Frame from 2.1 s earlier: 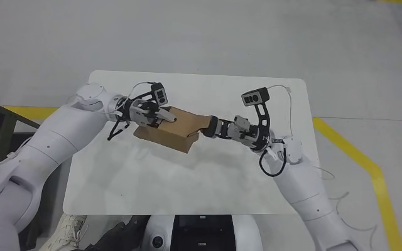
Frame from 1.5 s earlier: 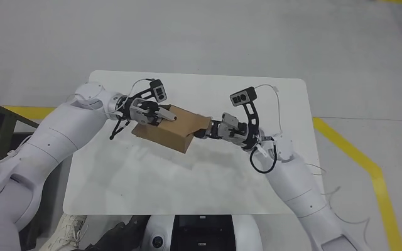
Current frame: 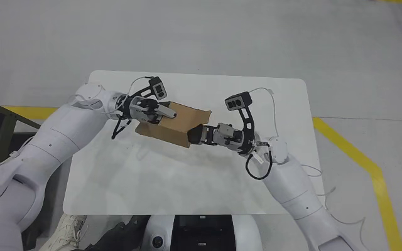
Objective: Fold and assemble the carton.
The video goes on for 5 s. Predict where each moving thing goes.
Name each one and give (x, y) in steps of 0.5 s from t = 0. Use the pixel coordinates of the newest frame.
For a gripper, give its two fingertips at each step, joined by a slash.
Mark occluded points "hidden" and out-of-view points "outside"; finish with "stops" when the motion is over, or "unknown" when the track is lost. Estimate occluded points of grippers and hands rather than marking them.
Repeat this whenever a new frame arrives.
brown cardboard carton: (171, 124) (169, 123) (168, 122) (168, 122) (167, 122) (167, 121) (166, 120) (166, 121) (166, 122) (166, 121) (163, 119)
robot's right gripper: (221, 127)/(188, 132) (249, 132)/(205, 130) (226, 123)/(195, 124) (225, 114)/(197, 119) (225, 111)/(200, 118) (220, 111)/(198, 119) (217, 115)/(196, 123) (208, 118)/(188, 127) (205, 118)/(184, 128) (204, 116)/(183, 127) (222, 114)/(196, 123)

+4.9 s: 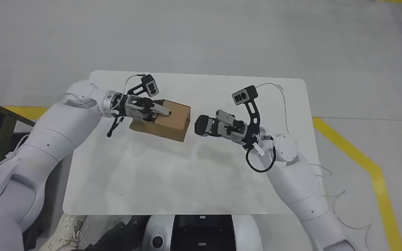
brown cardboard carton: (163, 120) (165, 117) (173, 122) (180, 130) (182, 131) (182, 130) (182, 129) (179, 129) (174, 129) stops
robot's left gripper: (172, 114)/(172, 114) (178, 116)/(178, 115) (185, 124)/(185, 124) (184, 133)/(200, 135) (185, 122)/(201, 118) (167, 103)/(162, 92) (148, 92)/(133, 77) (138, 90)/(118, 74) (128, 89)/(103, 75) stops
robot's right gripper: (219, 114)/(194, 123) (223, 125)/(204, 127) (235, 132)/(214, 131) (241, 133)/(219, 132) (241, 132)/(218, 132) (230, 126)/(215, 126) (204, 120)/(202, 130) (188, 124)/(193, 136) (162, 144)/(173, 152) (154, 153)/(165, 157) (184, 129)/(190, 138)

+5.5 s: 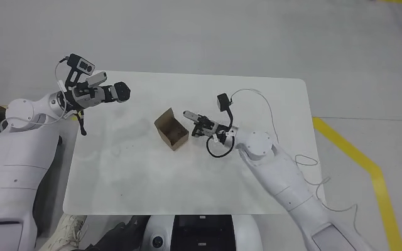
brown cardboard carton: (171, 130) (168, 133) (166, 137) (165, 140) (165, 140) (165, 140) (165, 140) (165, 140) (162, 136) (162, 126) (174, 116)
robot's right gripper: (185, 113)/(192, 128) (175, 117)/(185, 133) (160, 148)/(174, 156) (166, 156)/(181, 153) (170, 150)/(188, 130) (170, 146)/(190, 124) (171, 142)/(188, 111) (165, 143)/(178, 115) (166, 129)/(167, 129) (178, 108)/(178, 107) (210, 99)/(210, 99)

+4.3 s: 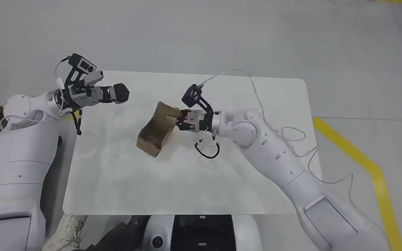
brown cardboard carton: (157, 131) (169, 120) (182, 110) (195, 101) (212, 98) (214, 98) (214, 96) (219, 91) (221, 89) (220, 90) (217, 91)
robot's left gripper: (129, 92)/(100, 73) (134, 94)/(105, 73) (137, 96)/(109, 73) (141, 99)/(113, 73) (159, 112)/(140, 81) (165, 115)/(148, 83) (173, 120)/(158, 83) (175, 104)/(163, 96) (178, 99)/(176, 107) (175, 88)/(176, 112) (177, 84)/(184, 124)
robot's right gripper: (166, 118)/(166, 118) (204, 100)/(204, 100) (209, 99)/(209, 99) (218, 94)/(218, 94) (233, 99)/(233, 99) (233, 100)/(233, 100) (229, 98)/(228, 99) (236, 97)/(235, 97) (239, 96)/(239, 96) (235, 98)/(235, 98) (233, 99)/(233, 99)

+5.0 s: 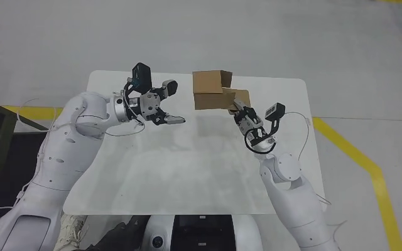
brown cardboard carton: (217, 91) (217, 91) (216, 95) (211, 101) (207, 102) (207, 102) (207, 106) (207, 110) (207, 115) (210, 123) (214, 131)
robot's left gripper: (177, 84)/(184, 124) (177, 84)/(184, 123) (179, 86)/(187, 124) (189, 87)/(195, 125) (190, 86)/(196, 124) (193, 91)/(197, 118) (191, 93)/(195, 119) (189, 96)/(193, 122) (194, 102)/(196, 129) (199, 108)/(199, 136) (203, 115)/(202, 143)
robot's right gripper: (233, 99)/(233, 99) (233, 99)/(233, 99) (233, 102)/(232, 102) (228, 108)/(228, 108) (224, 109)/(224, 109) (223, 108)/(223, 108) (227, 103)/(221, 112) (267, 95)/(246, 108) (229, 111)/(229, 111) (217, 122)/(217, 122) (214, 128)/(214, 128)

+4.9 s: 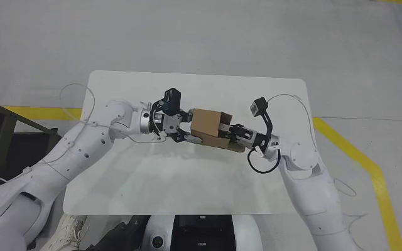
brown cardboard carton: (214, 130) (214, 133) (215, 136) (215, 139) (214, 138) (213, 136) (213, 138) (212, 135) (208, 127) (204, 121) (201, 114)
robot's left gripper: (203, 115)/(201, 142) (204, 118)/(202, 146) (207, 121)/(203, 150) (208, 123)/(203, 151) (207, 121)/(202, 149) (203, 117)/(199, 146) (205, 119)/(200, 148) (204, 117)/(199, 146) (197, 109)/(194, 136) (183, 92)/(183, 118) (188, 97)/(188, 124)
robot's right gripper: (215, 126)/(215, 126) (209, 131)/(209, 131) (204, 131)/(204, 131) (197, 134)/(197, 134) (197, 132)/(197, 133) (197, 134)/(197, 134) (192, 133)/(192, 133) (194, 134)/(194, 134) (207, 124)/(207, 124) (218, 121)/(218, 121) (211, 118)/(211, 118)

